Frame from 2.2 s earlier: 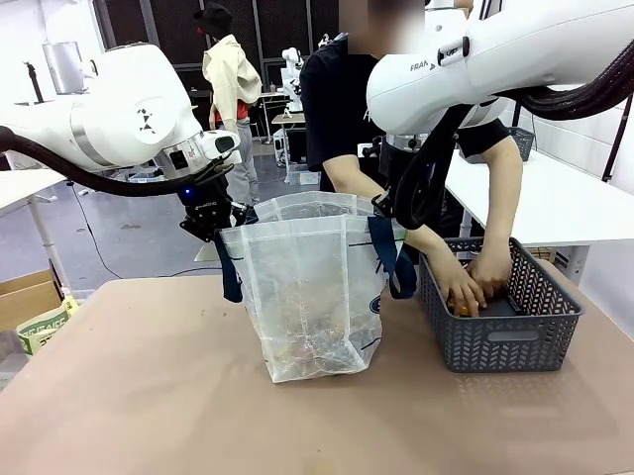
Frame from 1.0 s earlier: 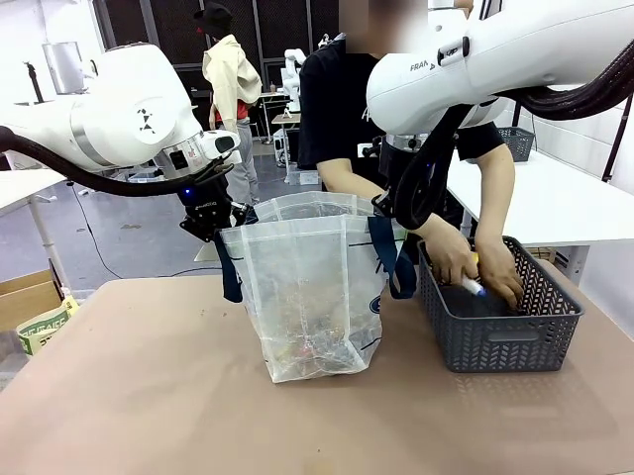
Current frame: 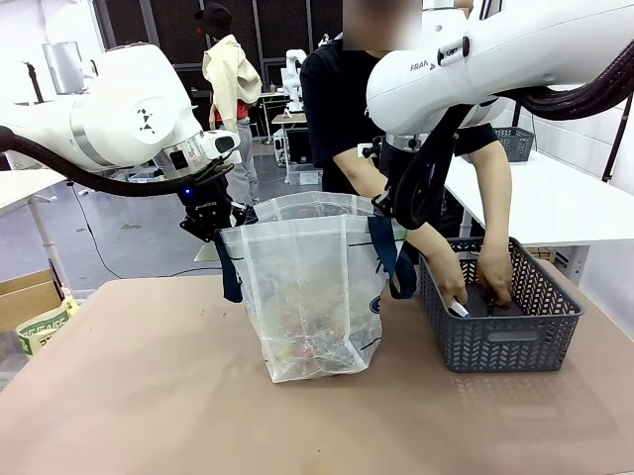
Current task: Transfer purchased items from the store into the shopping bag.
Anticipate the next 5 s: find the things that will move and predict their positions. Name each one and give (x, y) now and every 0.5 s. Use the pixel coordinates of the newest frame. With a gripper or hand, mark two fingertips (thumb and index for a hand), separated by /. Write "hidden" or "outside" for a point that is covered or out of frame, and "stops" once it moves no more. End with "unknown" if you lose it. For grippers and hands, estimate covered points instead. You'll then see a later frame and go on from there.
small yellow item: hidden hidden (306, 141) (294, 197) (287, 287) (284, 345) stops
white marker with blue tip: (454, 304) (387, 238) (300, 155) hidden hidden hidden hidden hidden hidden hidden hidden
black and red pen: (491, 305) (426, 241) (338, 163) (324, 187) (325, 289) (329, 361) stops
hand on the left: (464, 293)/(463, 305) (396, 220)/(397, 234) (309, 130)/(313, 147) (297, 185)/(284, 208) (314, 166)/(314, 180) (318, 190)/(317, 202) outside outside outside outside outside
hand on the right: (484, 291)/(501, 305) (423, 229)/(428, 238) (339, 148)/(331, 156) (321, 175)/(325, 203) (342, 170)/(339, 192) (396, 209)/(397, 220) (430, 243)/(437, 254) (448, 251)/(455, 263) (450, 248)/(458, 262) (447, 243)/(456, 258) (458, 236)/(465, 250)

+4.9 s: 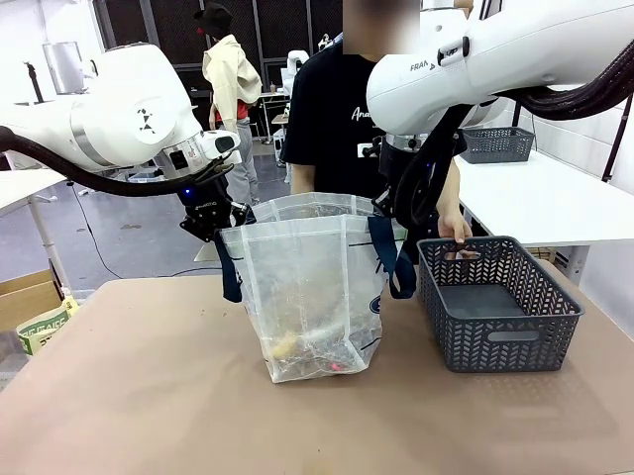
translucent shopping bag with navy handles: (313, 285) (313, 285) (314, 284) (315, 277) (317, 268) (323, 265) (323, 268) (322, 273) (321, 277) (321, 281) (320, 286)
gray perforated plastic basket: (497, 304) (494, 248) (513, 183) (532, 171) (548, 180) (561, 183) stops
small yellow item: (284, 345) (284, 345) (285, 345) (286, 340) (290, 334) (295, 332) (296, 335) (298, 336) (299, 337) (298, 336) (295, 334)
hand on the left: outside outside outside (498, 168)/(509, 184) (521, 171)/(536, 184) (539, 172)/(553, 185) (532, 175)/(544, 181) (477, 216)/(481, 226) (422, 257)/(419, 271) (420, 264)/(414, 279) (431, 263)/(423, 277)
hand on the right: (461, 241)/(468, 255) (453, 208)/(455, 221) (460, 173)/(459, 182) (468, 161)/(475, 166) outside outside (500, 154)/(492, 169) outside outside outside outside
robot's left gripper: (235, 256)/(234, 256) (235, 256)/(234, 256) (235, 256)/(234, 256) (249, 244)/(249, 244) (271, 235)/(271, 235) (284, 234)/(283, 234) (285, 237)/(284, 238) (294, 239)/(293, 239) (290, 243)/(289, 243) (298, 242)/(297, 242) (306, 238)/(305, 238)
robot's right gripper: (399, 240)/(398, 240) (399, 240)/(398, 240) (399, 240)/(398, 240) (394, 234)/(394, 234) (375, 223)/(375, 223) (366, 219)/(365, 220) (365, 221)/(364, 221) (342, 224)/(342, 224) (335, 226)/(335, 225) (326, 229)/(325, 229) (319, 230)/(319, 230)

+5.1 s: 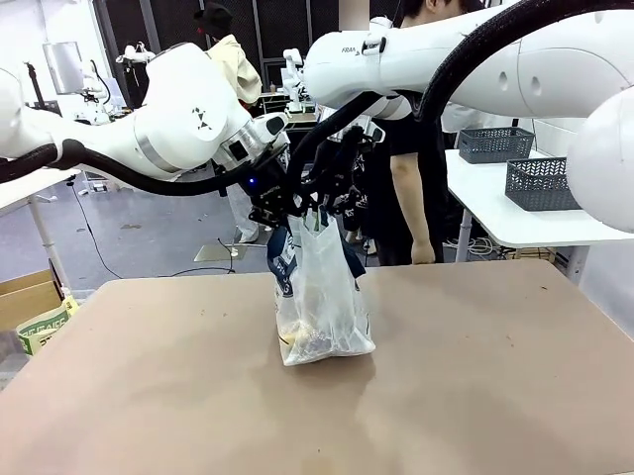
gray perforated plastic basket: (495, 144) (493, 147) (491, 150) (501, 158) (524, 164) stops
hand on the right: outside outside outside (489, 148)/(488, 157) (509, 153)/(504, 163) (514, 153)/(508, 163) outside outside outside outside outside
robot's left gripper: (306, 236)/(306, 237) (309, 237)/(308, 237) (309, 238)/(307, 238) (320, 220)/(302, 229) (336, 205)/(303, 226) (341, 212)/(304, 233) (332, 234)/(303, 245) (323, 238)/(312, 242) (312, 240)/(311, 241) stops
robot's right gripper: (318, 231)/(317, 231) (312, 232)/(311, 232) (311, 230)/(311, 230) (312, 230)/(312, 230) (312, 231)/(311, 231) (311, 232)/(310, 232) (311, 232)/(310, 232) (311, 232)/(311, 232) (311, 230)/(310, 230) (311, 230)/(310, 230) (331, 219)/(311, 214)

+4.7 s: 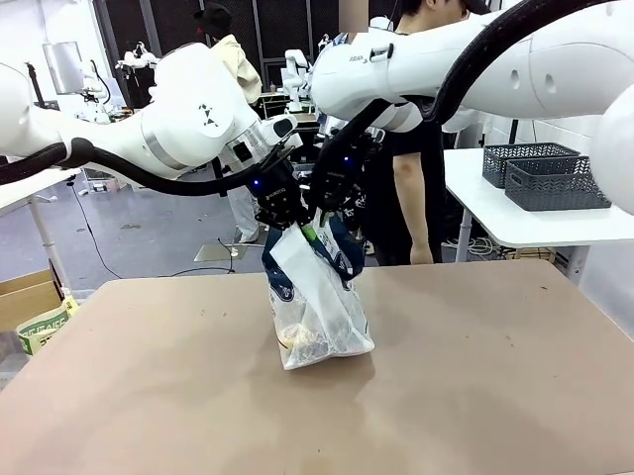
translucent shopping bag with navy handles: (318, 292) (318, 290) (318, 290) (312, 287) (306, 285) (258, 277) (199, 269) (143, 267) (100, 286) (73, 293) (71, 298)
small yellow item: (293, 336) (293, 336) (293, 336) (288, 336) (282, 335) (235, 329) (176, 321) (121, 322) (79, 347) (46, 355) (42, 357)
robot's left gripper: (313, 240)/(312, 240) (313, 241)/(312, 241) (313, 241)/(312, 241) (313, 240)/(312, 241) (308, 239)/(306, 240) (262, 222)/(261, 222) (205, 208)/(203, 208) (140, 220)/(138, 220) (88, 244)/(86, 243) (50, 257)/(48, 256) (55, 277)/(53, 277)
robot's right gripper: (320, 226)/(312, 224) (340, 211)/(312, 203) (382, 205)/(349, 200) (402, 196)/(387, 211) (401, 192)/(385, 207) stops

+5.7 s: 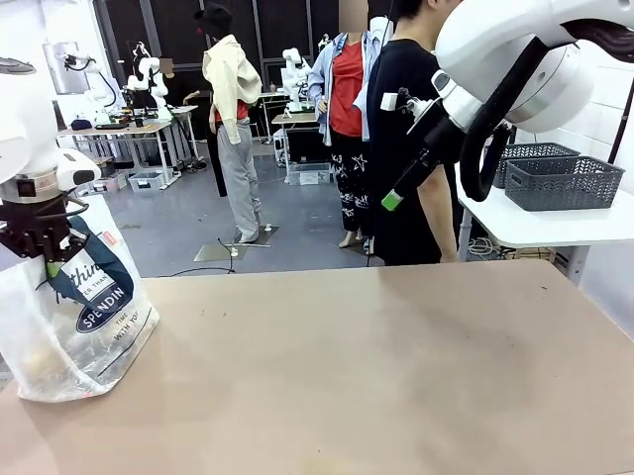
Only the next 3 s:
robot's left gripper: (52, 273)/(50, 273) (59, 269)/(42, 267) (70, 254)/(25, 248) (75, 246)/(16, 237) (74, 245)/(16, 236) (118, 217)/(72, 212) (164, 184)/(135, 188)

